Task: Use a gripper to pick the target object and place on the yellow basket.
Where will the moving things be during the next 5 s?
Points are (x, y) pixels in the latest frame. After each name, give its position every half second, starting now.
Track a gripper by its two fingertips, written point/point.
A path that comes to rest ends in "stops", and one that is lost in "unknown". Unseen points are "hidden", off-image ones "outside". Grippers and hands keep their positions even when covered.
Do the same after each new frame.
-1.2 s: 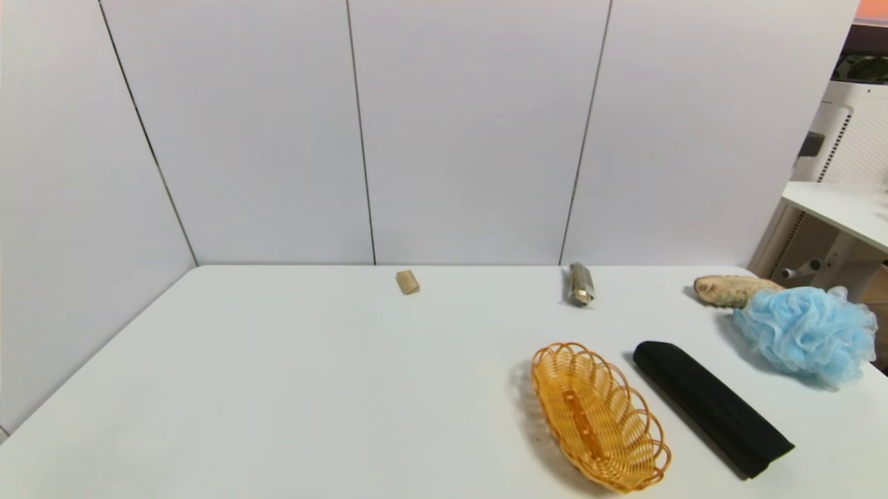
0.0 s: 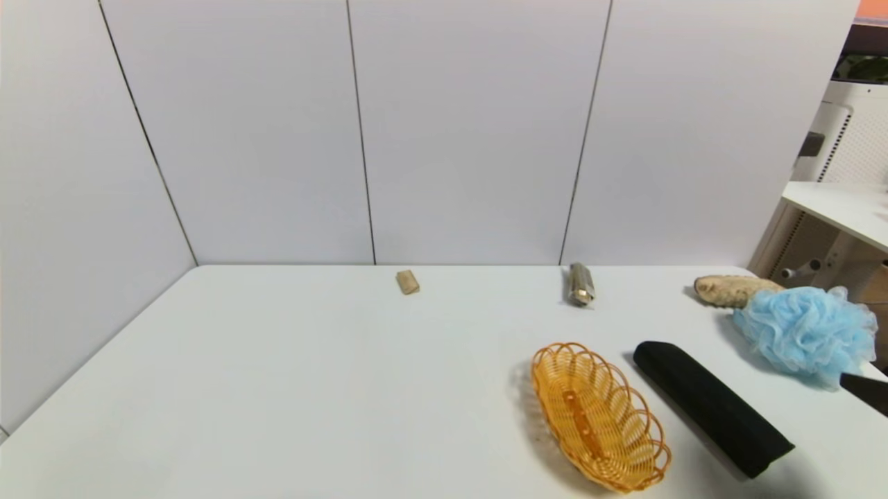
blue bath pouf: (806, 334) (806, 334) (809, 338) (817, 349) (818, 335) (798, 291) (744, 305) (692, 353) (653, 373) (615, 382) (600, 384)
black robot gripper: (841, 377)/(887, 366) (797, 325)/(862, 317) (767, 309)/(840, 303) (772, 331)/(817, 327) (783, 313)/(795, 310) (770, 266)/(780, 263) (708, 274)/(716, 270) (650, 319)/(658, 315) (612, 339)/(619, 335) (586, 342)/(613, 322) (617, 341)/(663, 306)

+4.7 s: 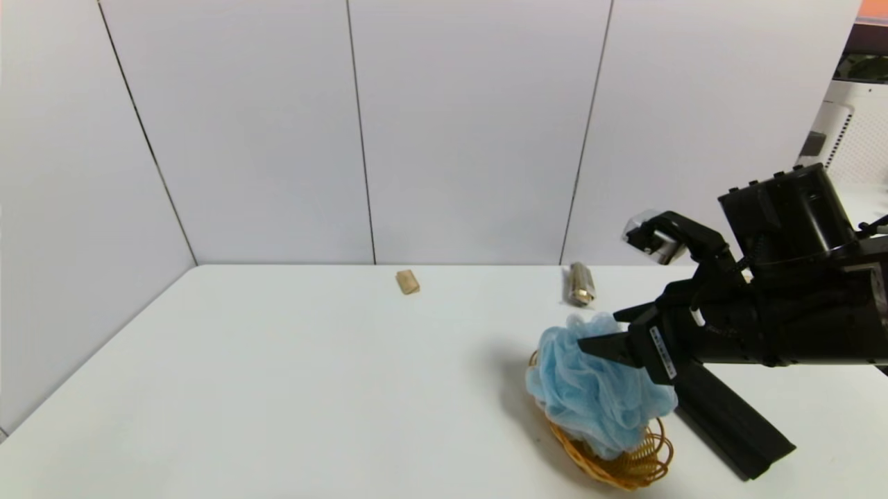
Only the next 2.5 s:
black robot gripper: (577, 342)/(613, 315) (637, 340)/(687, 302) outside outside outside outside

